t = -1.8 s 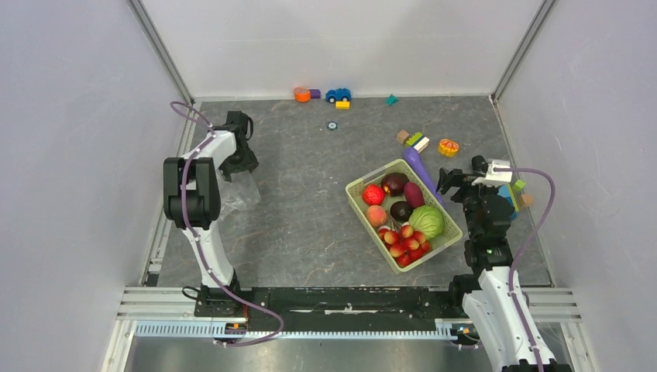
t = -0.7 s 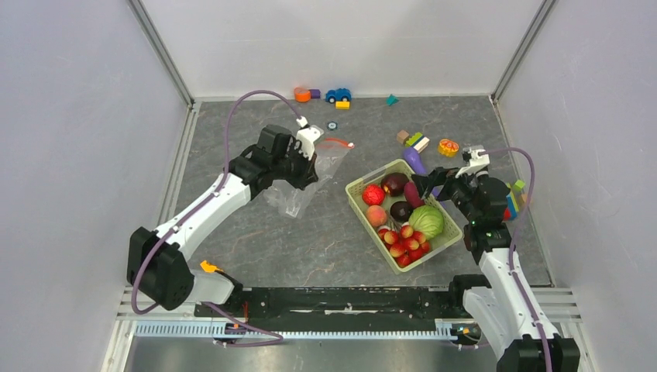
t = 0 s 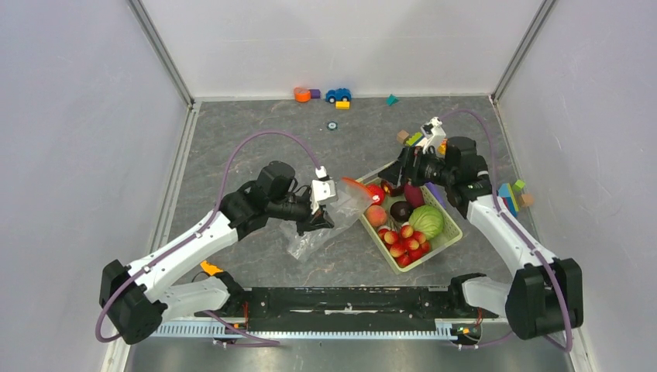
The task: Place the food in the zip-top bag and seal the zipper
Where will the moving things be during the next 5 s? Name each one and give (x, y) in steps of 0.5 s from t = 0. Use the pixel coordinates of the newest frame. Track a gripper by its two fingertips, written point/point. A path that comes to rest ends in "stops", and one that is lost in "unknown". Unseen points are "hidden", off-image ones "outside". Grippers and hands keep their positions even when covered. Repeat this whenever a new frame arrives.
clear zip-top bag with orange zipper: (327, 218) (327, 219) (331, 216) (341, 206) (346, 189) (336, 175) (329, 173) (322, 177) (315, 183) (308, 192) (304, 191)
robot's left gripper: (334, 225)/(334, 225) (332, 229)/(332, 229) (330, 229)/(330, 229) (323, 208)/(331, 240) (293, 172)/(320, 181) (297, 170)/(323, 166) (305, 178)/(324, 174) (311, 180)/(311, 180) (289, 183)/(289, 183) (288, 194)/(288, 194) (294, 188)/(294, 188)
robot's right gripper: (379, 174)/(396, 172) (358, 196)/(376, 193) (350, 208)/(355, 207) (351, 192)/(351, 192) (349, 172)/(349, 172) (339, 167)/(339, 167) (337, 164)/(337, 164) (341, 169)/(341, 169) (350, 174)/(350, 174) (327, 195)/(348, 179) (367, 189)/(395, 178)

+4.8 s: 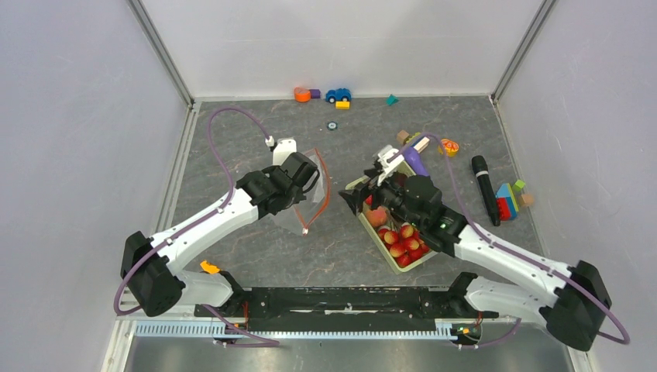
clear zip-top bag with orange zipper: (304, 192) (303, 188) (307, 191) (308, 197) (309, 203) (310, 204) (312, 204) (314, 203) (315, 201) (311, 195) (308, 188)
bunch of red lychees: (404, 244) (404, 244) (404, 244) (404, 244) (404, 241) (401, 219) (387, 194) (357, 188) (344, 197) (341, 210) (336, 220)
robot's left gripper: (291, 191)/(291, 191) (300, 186)/(300, 186) (307, 193)/(307, 193) (308, 196)/(308, 196) (311, 202)/(311, 202) (315, 205)/(315, 205) (319, 203)/(319, 203) (324, 205)/(324, 205) (327, 201)/(327, 201) (327, 196)/(327, 196) (333, 196)/(333, 196)
robot's right gripper: (340, 190)/(363, 171) (392, 215)/(422, 208) (394, 228)/(419, 227) (397, 225)/(413, 224) (404, 227)/(415, 226) (401, 199)/(412, 196) (387, 178)/(397, 172) (357, 174)/(365, 165) (343, 180)/(349, 171) (339, 194)/(344, 185) (331, 199)/(337, 191)

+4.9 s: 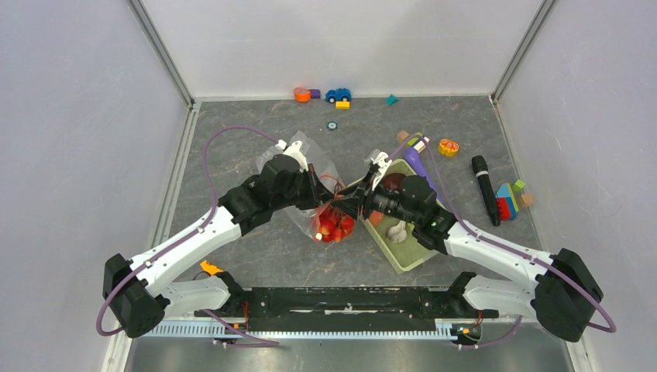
clear zip-top bag with orange zipper: (307, 187) (317, 199) (321, 205) (323, 204) (323, 210) (328, 210) (326, 210) stops
bunch of red lychees: (335, 220) (346, 216) (359, 211) (354, 213) (344, 218) (321, 222) (318, 221) (313, 222) stops
robot's left gripper: (333, 196)/(333, 196) (337, 204)/(337, 204) (343, 204)/(343, 204) (343, 203)/(343, 203) (341, 201)/(341, 201) (336, 198)/(336, 198) (329, 197)/(329, 197) (316, 208)/(316, 208) (316, 209)/(316, 209) (320, 209)/(320, 209) (318, 201)/(318, 201)
robot's right gripper: (332, 201)/(337, 193) (330, 184)/(337, 176) (338, 171)/(347, 164) (343, 183)/(351, 176) (337, 193)/(350, 181) (342, 193)/(365, 173) (376, 199)/(405, 189) (375, 205)/(404, 202) (371, 209)/(396, 212) (369, 208)/(391, 214) (374, 204)/(390, 210)

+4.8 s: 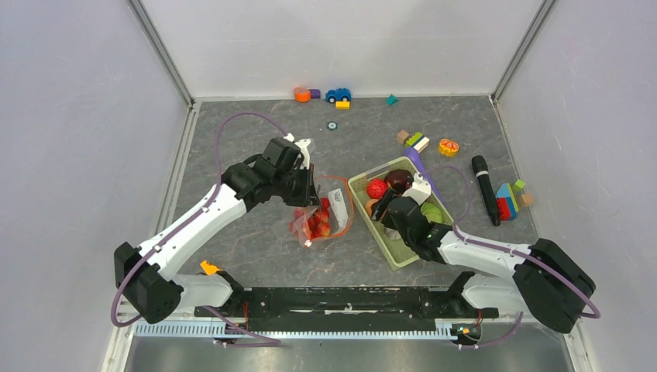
orange peach: (376, 208) (378, 206) (379, 201) (372, 190) (348, 186) (325, 207) (324, 211) (326, 217) stops
robot's right gripper: (373, 205)/(391, 211) (377, 205)/(385, 208) (381, 202)/(389, 204) (377, 192)/(386, 190) (350, 193)/(356, 186) (330, 212)/(333, 203) (328, 215)/(334, 201) (326, 218)/(339, 191) (336, 202)/(353, 174) (374, 178)/(404, 167) (380, 185)/(409, 179)

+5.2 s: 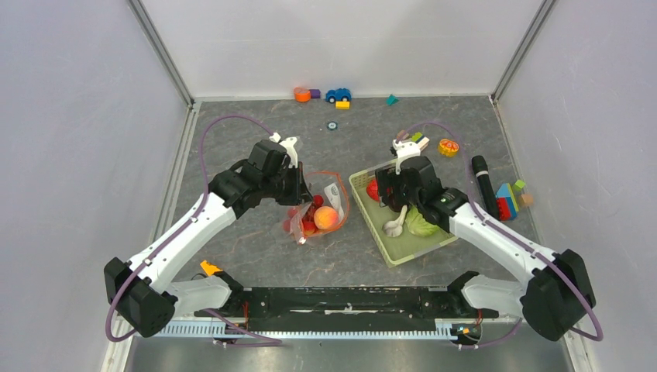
dark round plum: (396, 201) (395, 201) (395, 201) (394, 200) (391, 194) (382, 183) (362, 188) (342, 193) (324, 197) stops
robot's right gripper: (379, 192)/(406, 184) (379, 201)/(406, 192) (385, 201)/(410, 191) (388, 201)/(405, 195) (388, 192)/(405, 186) (374, 181)/(388, 172) (352, 193)/(359, 177) (327, 209)/(333, 192) (320, 205)/(331, 185) (320, 205)/(335, 177) (344, 184)/(369, 164)

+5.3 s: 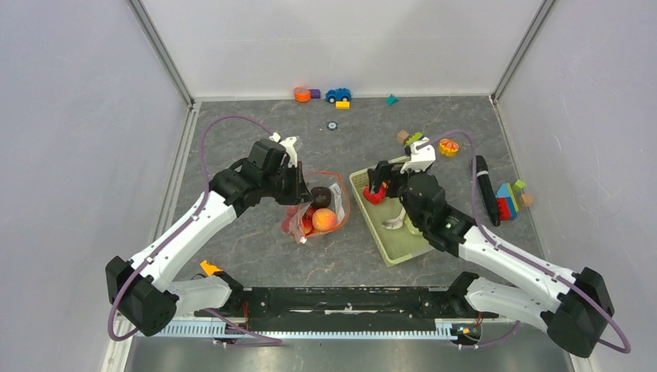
red tomato: (375, 192) (375, 192) (375, 193) (376, 194) (377, 193) (379, 190) (386, 185) (357, 189) (330, 199) (323, 209) (319, 212)
robot's right gripper: (369, 169)/(398, 166) (377, 180)/(403, 191) (373, 185)/(397, 198) (369, 186)/(392, 199) (368, 188)/(390, 201) (370, 186)/(387, 197) (376, 175)/(395, 181) (342, 183)/(357, 170) (319, 211)/(325, 188) (313, 224)/(318, 201) (311, 227)/(316, 201)

